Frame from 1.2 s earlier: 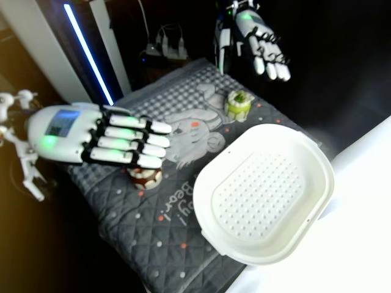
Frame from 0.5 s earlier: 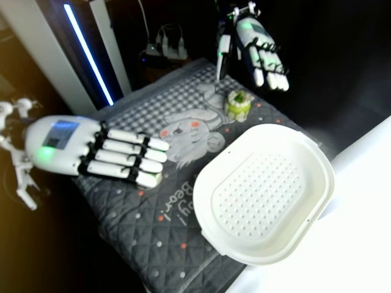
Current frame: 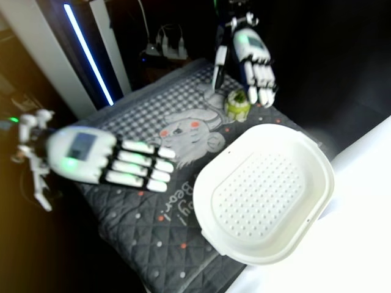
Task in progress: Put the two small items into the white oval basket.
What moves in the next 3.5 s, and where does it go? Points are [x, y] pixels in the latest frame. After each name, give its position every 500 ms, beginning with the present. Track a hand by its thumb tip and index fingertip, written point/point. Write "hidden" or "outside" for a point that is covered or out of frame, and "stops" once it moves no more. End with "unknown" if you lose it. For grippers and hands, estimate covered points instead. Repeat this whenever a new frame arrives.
green toy cake: [238, 106] [238, 105] [237, 103] [252, 110] [267, 118] [283, 141] [301, 175] [295, 161]
brown and white toy cake: [145, 172] hidden hidden hidden hidden hidden [249, 182] [267, 197]
left robot hand: [145, 146]/[174, 154] [144, 161]/[173, 169] [144, 165]/[156, 169] [178, 161]/[191, 166] [211, 157]/[225, 163] [226, 154]/[250, 164] [227, 153]/[270, 167] [219, 138]/[247, 170]
right robot hand: [214, 90]/[253, 103] [220, 102]/[244, 117] [224, 104]/[242, 110] [237, 113]/[261, 118] [250, 122]/[280, 125] [249, 131]/[292, 144] [238, 140]/[301, 172] [236, 112]/[301, 136]

